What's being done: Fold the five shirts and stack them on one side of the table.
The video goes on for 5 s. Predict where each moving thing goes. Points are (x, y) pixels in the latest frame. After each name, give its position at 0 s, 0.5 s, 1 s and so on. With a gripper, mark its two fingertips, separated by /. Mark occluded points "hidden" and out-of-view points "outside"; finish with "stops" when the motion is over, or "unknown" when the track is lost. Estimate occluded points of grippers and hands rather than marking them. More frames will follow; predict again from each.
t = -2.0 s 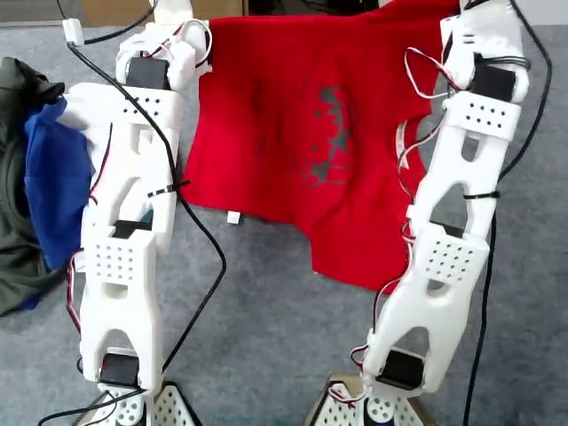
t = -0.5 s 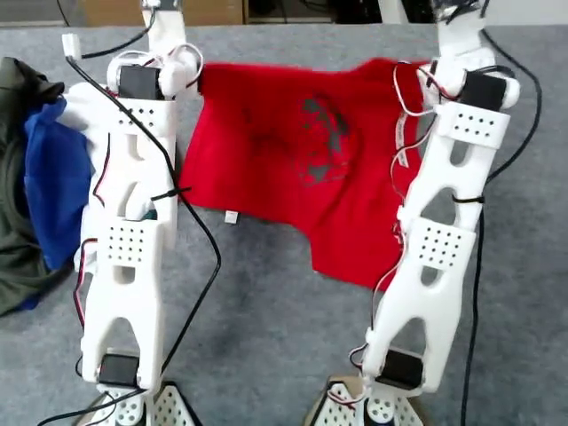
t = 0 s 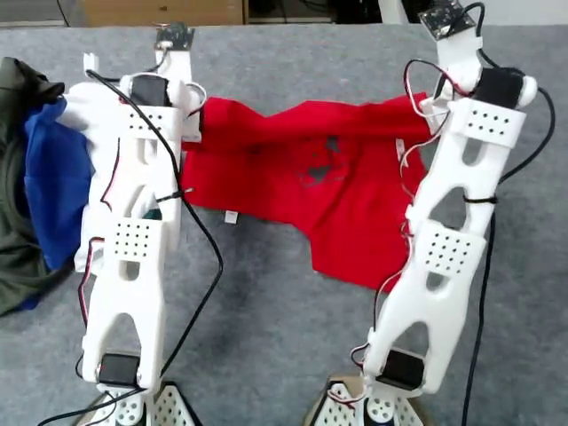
red shirt: (318, 178) (317, 181) (317, 186) (319, 193) (321, 195) (322, 196) (323, 197) (323, 198) (322, 201) stops
left gripper: (200, 140)/(193, 142) (197, 133)/(190, 135) (194, 135)/(188, 136) (194, 164)/(188, 164) (195, 174)/(189, 174) (195, 185)/(189, 185) (199, 191)/(190, 190) (203, 198)/(191, 196) (208, 176)/(191, 176) (208, 158)/(189, 158) (201, 154)/(185, 155)
right gripper: (424, 129)/(430, 130) (421, 155)/(426, 158) (414, 187)/(420, 190) (398, 235)/(404, 238) (394, 257)/(399, 260) (390, 280)/(395, 282) (389, 279)/(397, 283) (388, 278)/(398, 284) (403, 253)/(415, 260) (416, 226)/(428, 233) (420, 204)/(431, 210)

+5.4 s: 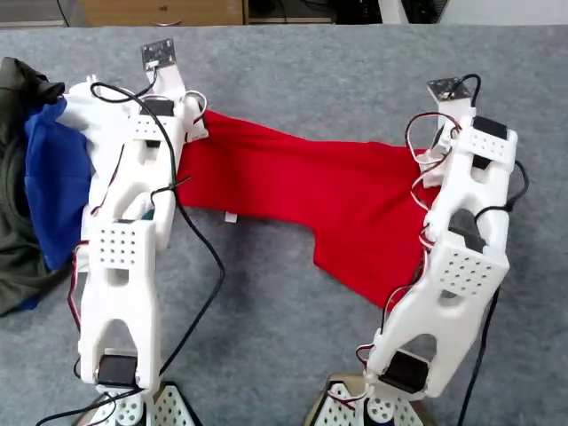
left gripper: (194, 150)/(181, 152) (191, 148)/(180, 150) (189, 146)/(179, 148) (179, 144)/(169, 146) (201, 135)/(190, 138) (193, 143)/(183, 145) (177, 139)/(167, 141) (165, 144)/(154, 146) (157, 197)/(145, 199) (148, 250)/(135, 251) (145, 271)/(132, 273)
right gripper: (423, 187)/(434, 191) (425, 178)/(436, 181) (434, 182)/(444, 186) (449, 178)/(460, 182) (429, 166)/(440, 169) (431, 176)/(442, 180) (438, 166)/(449, 170) (426, 160)/(438, 164) (394, 217)/(408, 222) (361, 274)/(378, 280) (347, 292)/(367, 300)

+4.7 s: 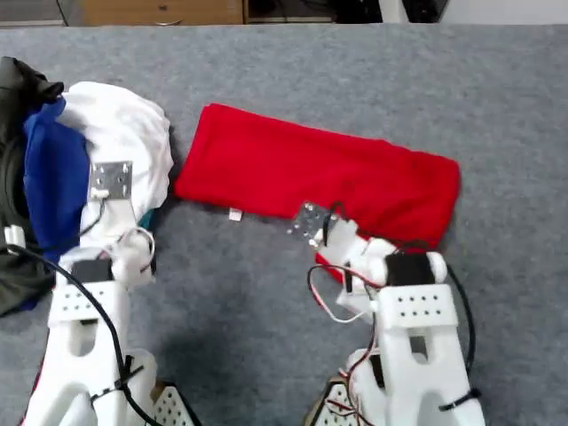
red shirt: (331, 197) (331, 197) (331, 197) (331, 197) (328, 191) (323, 182) (318, 175) stops
left gripper: (145, 271)/(131, 272) (146, 272)/(132, 274) (147, 273)/(134, 275) (147, 273)/(134, 275) (147, 273)/(134, 275) (147, 273)/(134, 275) (148, 274)/(134, 275) (148, 274)/(135, 276) (148, 275)/(135, 277) (148, 275)/(135, 277) (160, 248)/(144, 249)
right gripper: (348, 297)/(367, 303) (346, 288)/(367, 297) (344, 279)/(368, 292) (351, 278)/(366, 287) (363, 256)/(371, 260) (373, 217)/(380, 219) (371, 187)/(381, 192) (372, 174)/(387, 183) (377, 177)/(394, 187) (353, 179)/(367, 188) (366, 185)/(380, 193)

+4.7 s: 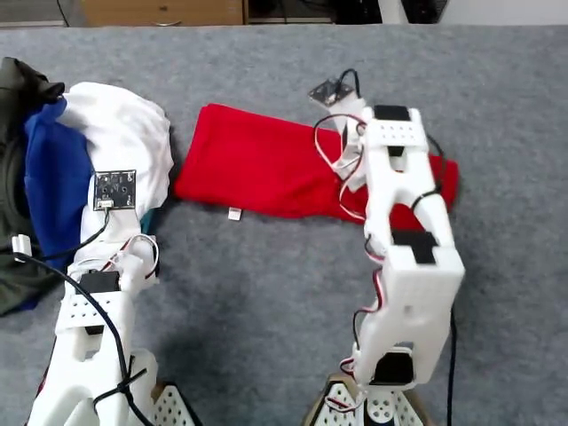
red shirt: (318, 174) (318, 174) (318, 174) (318, 173) (317, 173) (318, 174) (322, 175) (327, 175) (351, 177) (371, 175) (387, 175)
left gripper: (148, 275)/(135, 277) (169, 230)/(150, 231) (189, 185)/(165, 184) (203, 164)/(177, 163) (205, 162)/(180, 161) (201, 168)/(185, 166) (204, 172)/(196, 170) (219, 163)/(212, 162) (296, 166)/(289, 164) (367, 180)/(361, 180) (431, 196)/(425, 197)
right gripper: (343, 180)/(357, 188) (381, 189)/(396, 196) (419, 197)/(434, 204) (442, 201)/(456, 207) (447, 201)/(460, 207) (447, 201)/(460, 207) (447, 201)/(460, 207) (459, 205)/(471, 211) (480, 211)/(492, 218) (511, 219)/(522, 227) (535, 225)/(546, 234)

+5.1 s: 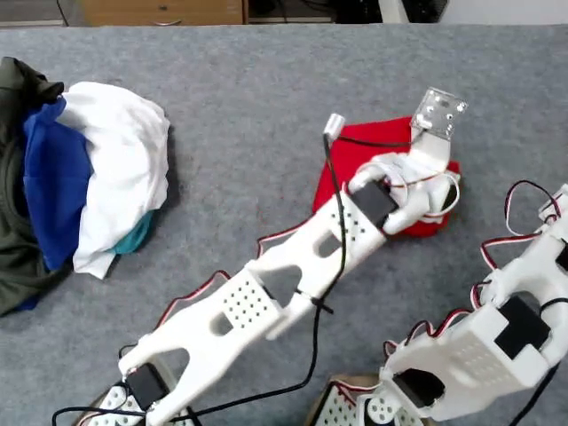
red shirt: (388, 177) (389, 180) (390, 182) (390, 182) (390, 182) (390, 183) (390, 187) (390, 190) stops
left gripper: (438, 200)/(431, 201) (425, 188)/(415, 188) (387, 174)/(376, 174) (329, 164)/(318, 164) (294, 167)/(284, 167) (280, 168)/(271, 168) stops
right gripper: (535, 225)/(546, 234) (535, 225)/(546, 234) (516, 211)/(527, 219) (467, 185)/(480, 192) (418, 176)/(432, 182) (403, 183)/(417, 190) (421, 208)/(434, 215) (423, 198)/(436, 205) (410, 194)/(423, 201) (414, 207)/(427, 213) (445, 213)/(457, 220)

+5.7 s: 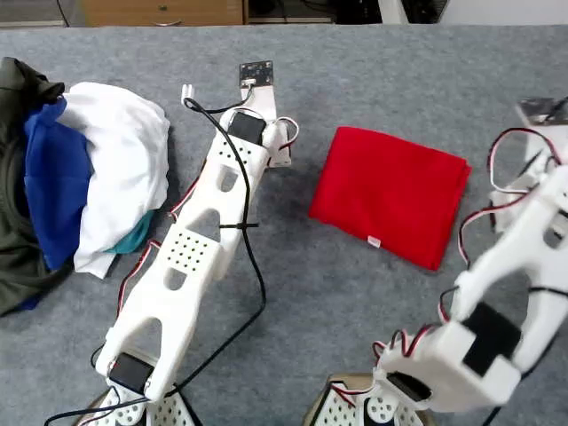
red shirt: (390, 195) (390, 195) (390, 195) (391, 195) (391, 195) (391, 191) (390, 182) (390, 174) (412, 175) (441, 178) (470, 182)
right gripper: (488, 221)/(501, 230) (515, 273)/(526, 285) (487, 275)/(498, 289) (461, 253)/(472, 266) (439, 227)/(449, 239) (427, 208)/(437, 218) (429, 198)/(439, 207) (431, 188)/(441, 195) (457, 185)/(466, 193) (490, 185)/(498, 193) (522, 185)/(530, 193)

